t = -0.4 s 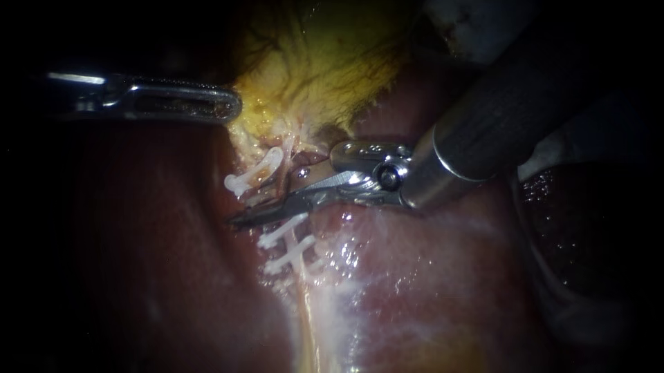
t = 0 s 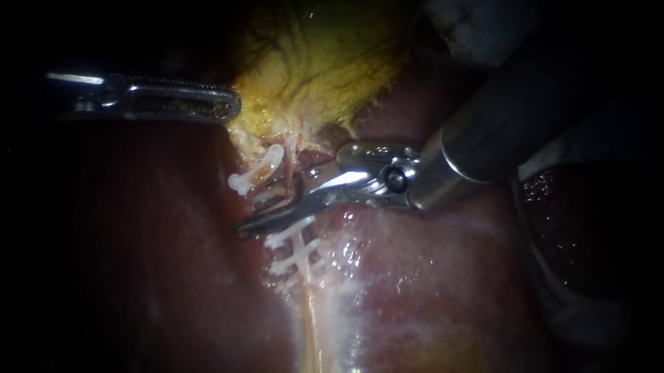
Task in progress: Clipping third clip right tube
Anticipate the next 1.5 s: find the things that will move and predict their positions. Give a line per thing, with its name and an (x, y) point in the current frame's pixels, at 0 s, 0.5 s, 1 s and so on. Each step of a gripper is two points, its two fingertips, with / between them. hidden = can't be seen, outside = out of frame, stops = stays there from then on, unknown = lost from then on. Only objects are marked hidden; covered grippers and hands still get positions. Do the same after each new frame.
white surgical clip: (274, 207) (299, 201) (293, 169) (286, 169)
white surgical clip: (256, 171) (253, 168) (246, 155) (242, 158)
white surgical clip: (290, 232) (305, 232) stops
thin pale tissue tube: (296, 234) (309, 234) stops
right gripper: (236, 230)/(252, 201) (270, 230)/(270, 191) (258, 194)/(251, 166) (248, 188)/(247, 169)

